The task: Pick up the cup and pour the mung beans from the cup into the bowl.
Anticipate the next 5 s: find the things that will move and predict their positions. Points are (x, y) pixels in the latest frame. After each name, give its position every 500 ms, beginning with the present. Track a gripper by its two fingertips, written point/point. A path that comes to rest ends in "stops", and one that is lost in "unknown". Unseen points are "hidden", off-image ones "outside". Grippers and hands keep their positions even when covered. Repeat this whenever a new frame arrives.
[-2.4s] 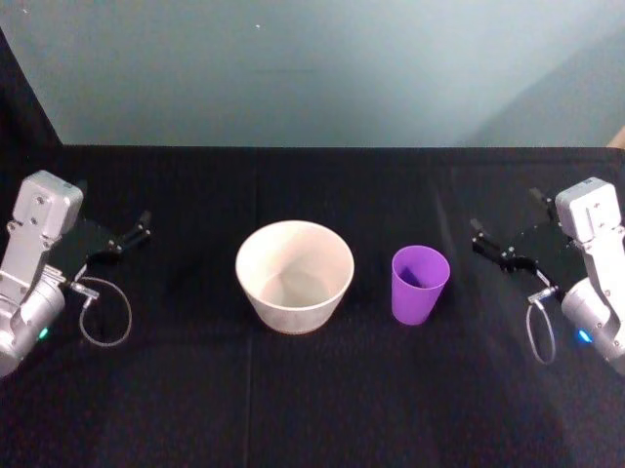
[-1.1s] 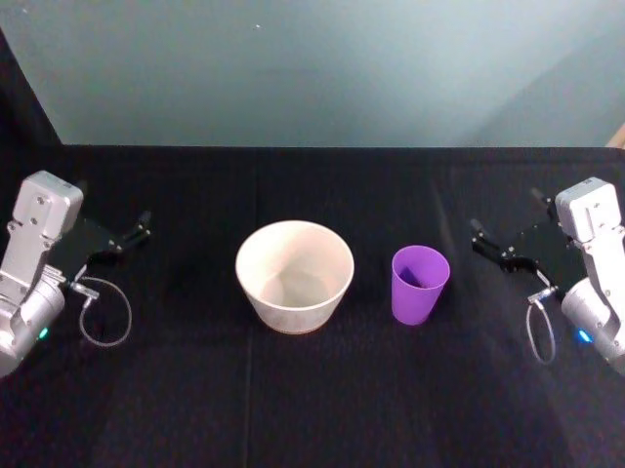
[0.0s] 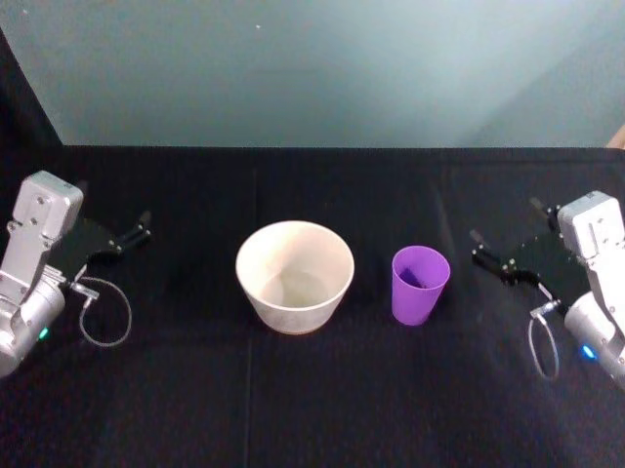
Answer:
purple plastic cup: (418, 284) (418, 284) (418, 284) (418, 284) (418, 284) (418, 284) (418, 284) (417, 276) (418, 251) (420, 221) (420, 214)
robot's right gripper: (475, 239)/(532, 208) (472, 276)/(528, 242) (438, 313)/(491, 278) (400, 316)/(450, 283) (388, 301)/(439, 271) (382, 294)/(433, 266) (379, 294)/(430, 266) (386, 287)/(424, 267) (390, 236)/(429, 215) (387, 219)/(425, 197) (387, 219)/(426, 198)

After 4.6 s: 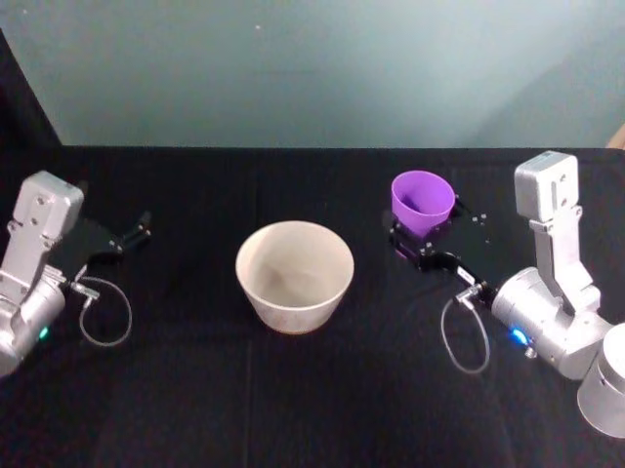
purple plastic cup: (420, 214) (420, 214) (421, 214) (421, 214) (421, 214) (421, 214) (421, 214) (420, 213) (403, 207) (374, 205) (354, 207)
robot's right gripper: (387, 219)/(425, 198) (387, 219)/(426, 198) (388, 219)/(426, 199) (388, 219)/(427, 198) (388, 219)/(427, 199) (388, 219)/(427, 199) (388, 219)/(427, 199) (388, 219)/(427, 197) (376, 220)/(414, 188) (356, 223)/(387, 183) (340, 230)/(362, 186)

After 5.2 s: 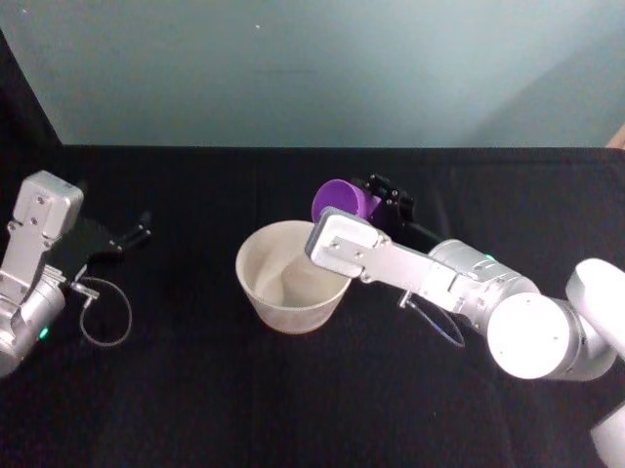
purple plastic cup: (349, 209) (335, 217) (329, 223) (328, 227) (328, 227) (328, 227) (327, 228) stops
green mung beans: hidden hidden hidden hidden (326, 237) (325, 238) (323, 239) (321, 240) (316, 243) (313, 244) (312, 245)
robot's right gripper: (336, 232)/(355, 187) (327, 238)/(336, 192) (320, 240)/(322, 195) (320, 241)/(318, 197) (321, 242)/(317, 199) (321, 242)/(316, 199) (322, 243)/(315, 201) (321, 243)/(313, 202) stops

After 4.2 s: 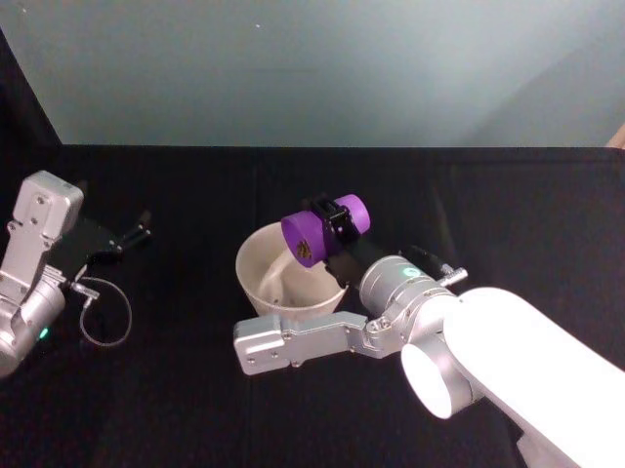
purple plastic cup: (323, 229) (323, 229) (322, 229) (321, 229) (321, 229) (321, 229) (319, 228) (318, 226) (316, 224) (316, 218) (339, 198)
green mung beans: (314, 244) (313, 245) (311, 246) (309, 249) (302, 261) (299, 268) (297, 275) (295, 281) (293, 286) stops
robot's right gripper: (320, 244)/(310, 204) (320, 243)/(309, 204) (321, 244)/(308, 205) (320, 244)/(307, 205) (318, 244)/(305, 205) (320, 243)/(306, 205) (318, 243)/(304, 205) (316, 242)/(298, 207) (321, 233)/(292, 207) (322, 228)/(293, 202) (330, 205)/(331, 161)

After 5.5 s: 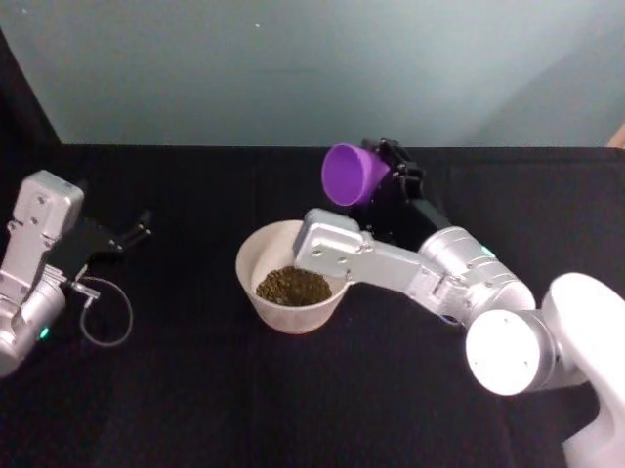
purple plastic cup: (361, 177) (385, 176) (406, 184) (409, 212) (413, 233) (413, 243) (411, 248) (410, 253) stops
robot's right gripper: (348, 192)/(368, 148) (365, 183)/(400, 144) (381, 195)/(422, 168) (380, 216)/(420, 196) (382, 235)/(421, 220) (383, 244)/(422, 231) (380, 249)/(419, 235) (374, 251)/(425, 233) (376, 217)/(433, 197) (432, 179)/(491, 160) (463, 224)/(519, 209)

